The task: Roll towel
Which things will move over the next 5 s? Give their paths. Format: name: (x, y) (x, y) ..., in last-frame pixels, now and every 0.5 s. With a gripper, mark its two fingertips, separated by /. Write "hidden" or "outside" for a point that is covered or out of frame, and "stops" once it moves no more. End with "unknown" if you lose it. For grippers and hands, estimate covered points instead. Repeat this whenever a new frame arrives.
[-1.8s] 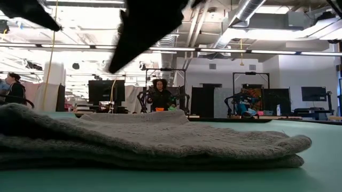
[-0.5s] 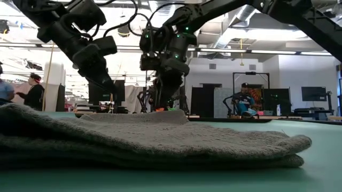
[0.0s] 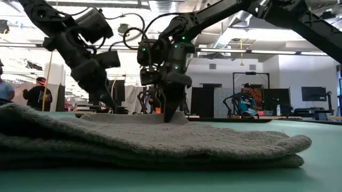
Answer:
gray woven towel: (144, 140) (146, 140) (142, 130) (153, 103) (163, 83) (161, 77) (157, 76) (163, 81) (169, 81) (173, 73) (177, 84)
robot's left gripper: (114, 108)/(113, 107) (105, 131)/(104, 132) (108, 127)/(108, 127) (138, 69)/(138, 69) (144, 48)/(144, 48) (126, 15)/(126, 15) (142, 20)/(142, 20) (147, 30)/(147, 30) (130, 52)/(130, 52) (105, 35)/(105, 35) (70, 56)/(70, 56)
robot's right gripper: (163, 125)/(160, 126) (167, 132)/(164, 132) (171, 125)/(171, 125) (171, 72)/(171, 72) (187, 50)/(187, 50) (191, 12)/(191, 12) (184, 26)/(184, 26) (185, 33)/(185, 33) (187, 38)/(187, 38) (215, 36)/(215, 37) (302, 59)/(298, 62)

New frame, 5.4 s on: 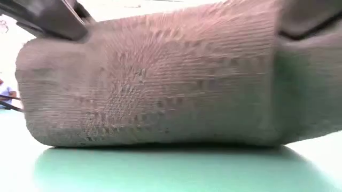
gray woven towel: (179, 79) (174, 107) (178, 110) (182, 114) stops
robot's left gripper: (81, 40)/(81, 40) (66, 76)/(66, 76) (81, 85)/(81, 85) (75, 95)/(75, 95) (73, 93)/(73, 93) (68, 97)/(68, 97) (67, 94)/(67, 94) (66, 95)/(66, 95) (67, 94)/(67, 94) (60, 95)/(60, 95) (66, 93)/(66, 93)
robot's right gripper: (324, 39)/(319, 43) outside outside outside (337, 73)/(306, 80) (225, 91)/(218, 94) (221, 130)/(213, 127) outside/(315, 108) (258, 59)/(245, 65) (306, 111)/(282, 112) outside

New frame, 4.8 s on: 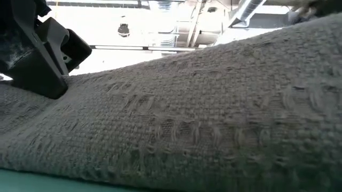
gray woven towel: (183, 115) (183, 115) (183, 115) (185, 113) (187, 113) (187, 113) (192, 112) (208, 111) (206, 121) (206, 124) (208, 122)
robot's left gripper: (62, 94)/(62, 94) (67, 92)/(67, 92) (67, 93)/(67, 93) (67, 93)/(67, 93) (83, 89)/(83, 89) (83, 89)/(83, 89) (86, 86)/(86, 86) (123, 90)/(123, 90) (116, 101)/(116, 101) (120, 102)/(120, 102) (123, 102)/(123, 102)
robot's right gripper: outside outside (260, 71)/(246, 76) outside outside (281, 97)/(263, 100) (337, 180)/(305, 169) outside outside outside outside

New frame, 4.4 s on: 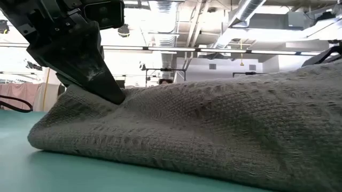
gray woven towel: (206, 125) (208, 123) (209, 121) (211, 118) (205, 125) (199, 132) (198, 137) (198, 138) (198, 138) (196, 138) (188, 137)
robot's left gripper: (121, 102)/(121, 102) (121, 102)/(121, 102) (129, 94)/(129, 94) (130, 93)/(130, 93) (130, 92)/(130, 92) (134, 62)/(118, 55) (153, 52)/(148, 52) (181, 94)/(181, 94) (178, 105)/(178, 105) (172, 132)/(172, 132) (151, 146)/(151, 146)
robot's right gripper: outside outside outside (313, 26)/(307, 29) outside outside outside outside outside outside (298, 182)/(292, 179)

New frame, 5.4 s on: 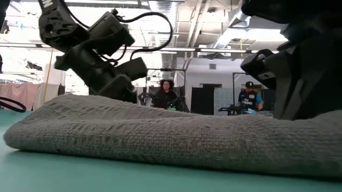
gray woven towel: (176, 137) (145, 130) (137, 129) (137, 129) (140, 130) (143, 131) (144, 132) (143, 131) (141, 131) (140, 131) (137, 131)
robot's left gripper: (135, 145)/(135, 145) (116, 136)/(116, 136) (117, 96)/(117, 96) (79, 23)/(79, 23) (80, 100)/(80, 100) (85, 126)/(85, 126) (83, 127)/(83, 127) (80, 129)/(80, 129) (80, 130)/(80, 130) (77, 132)/(77, 132) (76, 132)/(76, 132)
robot's right gripper: (273, 172)/(268, 169) (234, 155)/(231, 153) (227, 152)/(224, 150) (225, 151)/(222, 149) (222, 150)/(220, 148) (231, 122)/(224, 119) outside/(282, 60) (280, 166)/(216, 115) (256, 166)/(214, 121) (256, 154)/(218, 114) (246, 166)/(222, 135)

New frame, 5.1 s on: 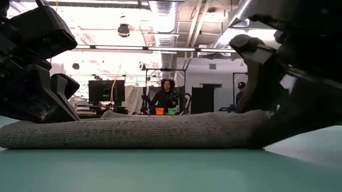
gray woven towel: (136, 131) (127, 130) (132, 128) (135, 123) (131, 118) (126, 113) (126, 112) (126, 111) (126, 110) (125, 111) (124, 117)
robot's left gripper: (76, 132)/(76, 132) (90, 83)/(90, 83) (99, 104)/(99, 104) (93, 113)/(93, 113) (90, 153)/(90, 153) (76, 164)/(76, 164) (69, 168)/(69, 168) (58, 105)/(58, 105) outside (59, 47)/(59, 47) (87, 95)/(87, 95)
robot's right gripper: (241, 161)/(225, 140) (235, 153)/(232, 148) (236, 143)/(232, 139) (229, 135)/(226, 132) (233, 122)/(230, 120) (225, 104)/(225, 104) (225, 123)/(225, 123) (223, 140)/(222, 139) (217, 139)/(217, 138) stops

